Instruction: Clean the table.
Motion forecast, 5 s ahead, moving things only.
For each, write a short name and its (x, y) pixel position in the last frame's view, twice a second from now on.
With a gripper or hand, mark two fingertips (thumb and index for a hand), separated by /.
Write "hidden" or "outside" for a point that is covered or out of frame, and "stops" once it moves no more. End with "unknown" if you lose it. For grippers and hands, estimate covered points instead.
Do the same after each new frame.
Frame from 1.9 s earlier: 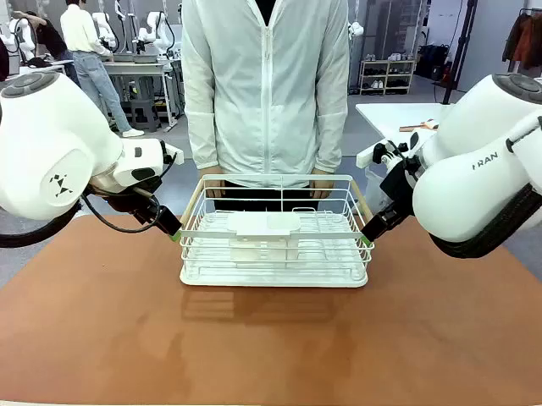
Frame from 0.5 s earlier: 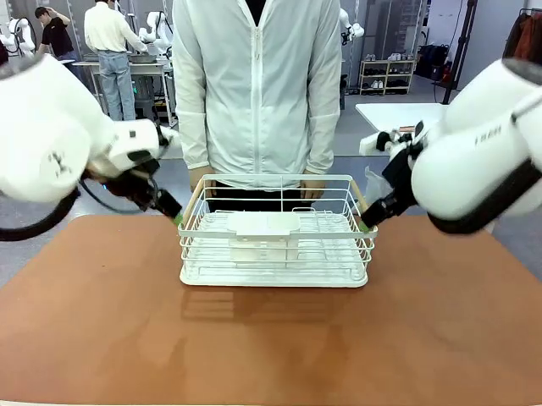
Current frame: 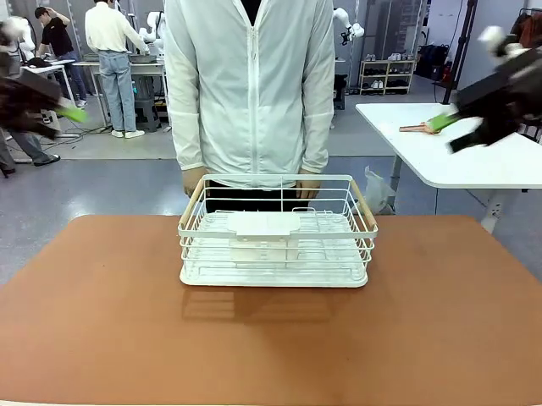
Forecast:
lint roller with pink handle: (423, 128) (423, 128) (423, 128) (423, 128) (423, 128) (423, 128) (423, 128) (431, 119) (404, 121) (337, 118) (314, 119)
hand on the left: (208, 191)/(202, 198) (226, 192)/(220, 200) (244, 194)/(239, 201) (261, 196)/(257, 204) (257, 206)/(252, 213) (280, 209)/(275, 218) (327, 191)/(322, 200) (340, 185)/(333, 193) (336, 176)/(330, 186) (323, 123)/(326, 136) (298, 111)/(305, 119)
hand on the right: (297, 192)/(302, 200) (312, 192)/(317, 199) (327, 191)/(332, 199) (341, 185)/(346, 195) (342, 168)/(348, 175) (354, 145)/(362, 150) (388, 132)/(399, 134) (420, 118)/(420, 125) (388, 119)/(392, 126) (334, 111)/(332, 121) (315, 110)/(308, 121)
robot's left gripper: (87, 120)/(64, 133) outside outside outside stops
robot's right gripper: (443, 153)/(424, 135) outside outside stops

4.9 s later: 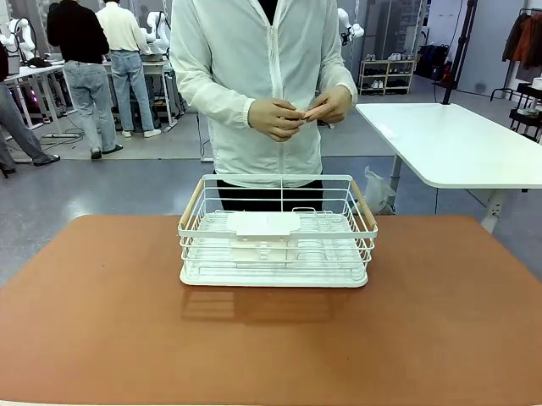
lint roller with pink handle: (313, 117) (322, 129) (383, 143) (432, 154) (435, 154) (434, 153) (426, 149) (423, 146) (424, 147) (428, 150) (427, 152)
hand on the left: (296, 108)/(304, 116) (305, 121)/(311, 132) (271, 163)/(270, 173) (235, 189)/(228, 197) (258, 198)/(252, 207) (257, 204)/(252, 212) (238, 203)/(232, 211) stops
hand on the right: (311, 107)/(304, 118) (332, 124)/(324, 133) (389, 136)/(379, 149) (434, 146)/(423, 162) (439, 144)/(426, 161) (439, 142)/(424, 159) (431, 138)/(417, 156) (429, 135)/(415, 152) (430, 136)/(417, 153) (434, 139)/(419, 156) (433, 142)/(419, 159)
robot's right gripper: outside outside outside outside outside outside outside (527, 157)/(510, 110) (488, 161)/(477, 115) (473, 163)/(464, 119) (456, 158)/(452, 135)

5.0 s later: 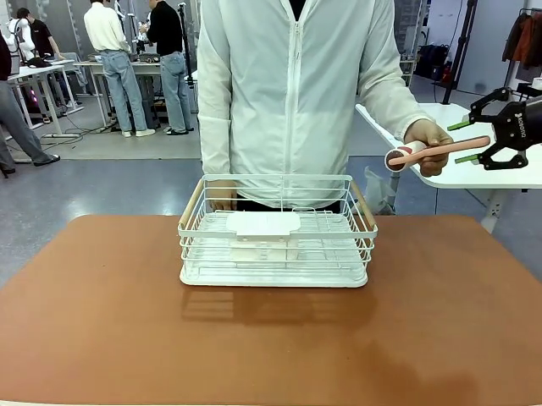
white wire dish rack: (276, 234) (276, 234) (276, 234) (276, 234) (276, 234) (276, 227) (275, 216) (261, 166) (268, 172) (267, 170) (247, 159)
hand on the left: (236, 204)/(230, 212) (236, 204)/(230, 212) (235, 204)/(229, 212) (229, 204)/(223, 212) (206, 202)/(200, 213) (196, 194)/(186, 207) (204, 182)/(188, 195) (202, 132)/(185, 141) (203, 140)/(185, 150) (202, 150)/(188, 157) (184, 149)/(172, 158)
hand on the right: (433, 142)/(419, 159) (435, 143)/(421, 160) (430, 150)/(418, 168) (393, 187)/(393, 198) (366, 201)/(373, 213) (351, 197)/(364, 208) (340, 190)/(361, 196) (340, 155)/(358, 172) (336, 168)/(356, 177) (327, 163)/(346, 171) (303, 150)/(319, 158)
robot's right gripper: (456, 158)/(452, 135) (451, 149)/(451, 147) stops

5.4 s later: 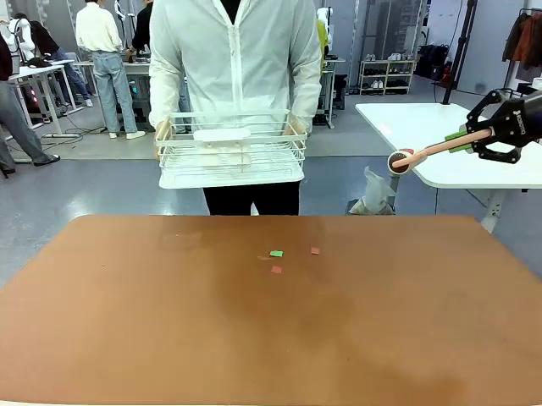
white wire dish rack: (231, 151) (258, 151) (265, 155) (264, 159) (262, 159) (261, 159) (260, 160) (259, 161) stops
lint roller with pink handle: (429, 153) (419, 176) (413, 184) (400, 188) (370, 217) (362, 231) (360, 240) (327, 240) (278, 240) (264, 236) (290, 209)
green paper scrap: (276, 254) (276, 254) (276, 254) (276, 254) (276, 254) (276, 254) (276, 254) (276, 254) hidden (256, 239) hidden
red paper scrap: (315, 250) (315, 250) (315, 250) (315, 250) (315, 250) (315, 250) (315, 250) (297, 245) (271, 237) hidden hidden
hand on the left: (169, 148)/(159, 159) (201, 144)/(189, 156) (214, 149)/(199, 157) (213, 154)/(199, 159) (212, 154)/(198, 159) (211, 154)/(197, 159) (211, 154)/(196, 159) (209, 155)/(194, 161) stops
hand on the right: (284, 139)/(298, 148) (309, 139)/(324, 149) (314, 148)/(330, 154) (311, 151)/(327, 157) (309, 150)/(325, 157) (308, 150)/(324, 158) (308, 151)/(324, 158) stops
robot's right gripper: (452, 149)/(449, 140) (440, 161)/(433, 156) (432, 171)/(426, 166) (426, 172)/(420, 167) (384, 207)/(378, 203) (376, 228)/(370, 224) (376, 231)/(371, 226) (347, 231)/(341, 226) (290, 232)/(284, 227) (275, 229)/(269, 225) (298, 192)/(292, 188)

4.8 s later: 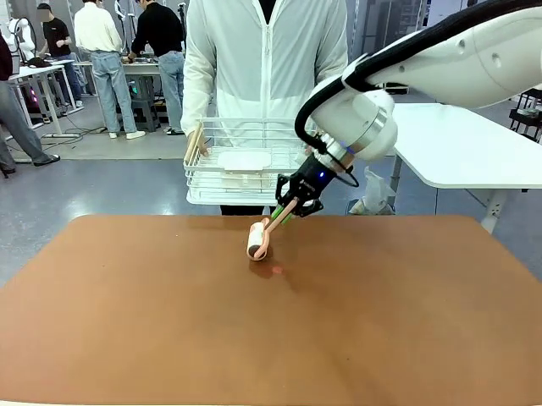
white wire dish rack: (255, 162) (255, 162) (256, 163) (256, 163) (256, 163) (257, 162) (260, 163) (260, 164) (259, 164) (261, 163) (269, 162)
lint roller with pink handle: (267, 233) (323, 192) (367, 226) (377, 245) (366, 254) (356, 268) (311, 269) (252, 271) (240, 261) (290, 205) (362, 183)
red paper scrap: hidden (303, 191) (346, 223) (356, 241) (344, 249) (331, 265) hidden hidden hidden hidden hidden
red paper scrap: (277, 270) (277, 270) (277, 270) (277, 270) (277, 270) (277, 270) hidden hidden hidden (279, 195) (343, 176)
hand on the left: (207, 155)/(191, 162) (207, 156)/(191, 162) (207, 156)/(191, 162) (207, 156)/(191, 162) (207, 156)/(191, 162) (207, 156)/(192, 162) (210, 157)/(195, 163) (210, 157)/(195, 163) (208, 157)/(193, 164) (211, 156)/(196, 162) (218, 153)/(204, 160)
hand on the right: (305, 153)/(320, 160) (306, 154)/(320, 161) (306, 155)/(321, 161) (305, 155)/(322, 162) (305, 155)/(322, 162) (305, 154)/(323, 162) (308, 153)/(324, 161) (308, 154)/(324, 161) outside (310, 153)/(325, 160) (321, 153)/(336, 159)
robot's right gripper: (282, 221)/(275, 216) (351, 179)/(344, 175) (405, 210)/(397, 206) (393, 232)/(386, 227) (382, 242)/(374, 237) (374, 254)/(367, 250) (338, 259)/(331, 254) (269, 261)/(262, 256) (255, 251)/(249, 246) (304, 197)/(298, 191) (463, 135)/(453, 132)

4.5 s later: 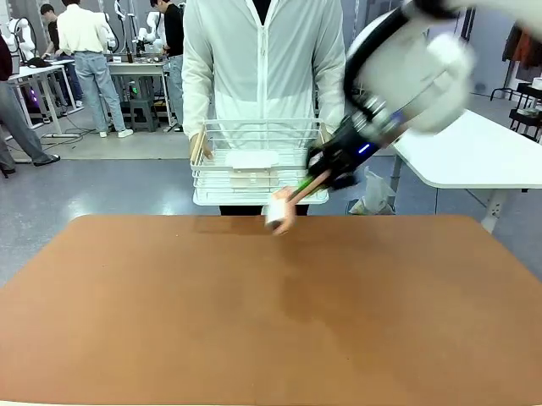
white wire dish rack: (261, 163) (269, 162) (278, 161) (277, 161) (260, 170) (259, 189) (264, 210) (268, 228) (269, 234) stops
lint roller with pink handle: (290, 205) (362, 183) (434, 161) (448, 156) stops
red paper scrap: (279, 195) (343, 176) (408, 157) (421, 153) stops
hand on the left: (211, 156)/(196, 162) (218, 153)/(204, 160) (226, 150)/(212, 157) (222, 148)/(209, 155) (196, 157)/(185, 165) (189, 170)/(177, 180) (190, 187)/(176, 197) (190, 200)/(176, 211) (188, 197)/(178, 208) (206, 197)/(200, 206) (238, 201)/(235, 211)
hand on the right: (310, 153)/(325, 160) (321, 153)/(336, 159) (332, 154)/(347, 159) (333, 156)/(348, 160) (323, 156)/(337, 163) (325, 167)/(339, 177) (335, 186)/(349, 196) (346, 197)/(359, 209) (353, 195)/(362, 207) (352, 196)/(358, 207) (346, 202)/(352, 213)
robot's right gripper: (304, 197)/(298, 191) (463, 135)/(453, 132) (471, 139)/(462, 135) stops

